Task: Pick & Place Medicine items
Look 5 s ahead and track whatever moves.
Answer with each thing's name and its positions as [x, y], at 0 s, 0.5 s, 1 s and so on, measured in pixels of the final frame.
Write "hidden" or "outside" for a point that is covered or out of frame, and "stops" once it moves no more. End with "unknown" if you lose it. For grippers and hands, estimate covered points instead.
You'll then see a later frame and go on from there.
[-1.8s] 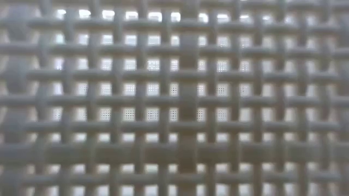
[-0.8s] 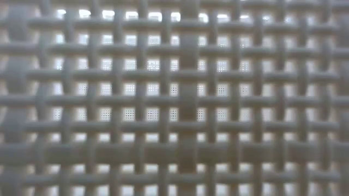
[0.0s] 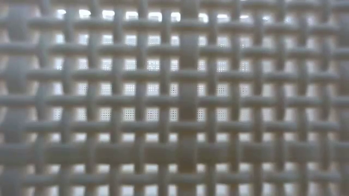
white woven plastic basket: [187, 98] [187, 98] [187, 98] [187, 98] [187, 98] [187, 98] [187, 98] [187, 98] [187, 98] [171, 97] [163, 96]

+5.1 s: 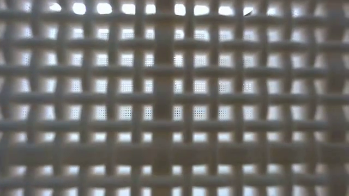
white woven plastic basket: [163, 96] [163, 96] [164, 97] [164, 97] [174, 99] stops

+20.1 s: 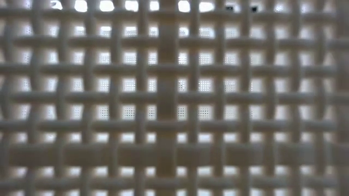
white woven plastic basket: [167, 95] [167, 95] [167, 95] [167, 95] [163, 96] [148, 96] [133, 96] [133, 96] [133, 96] [133, 96] [139, 96]

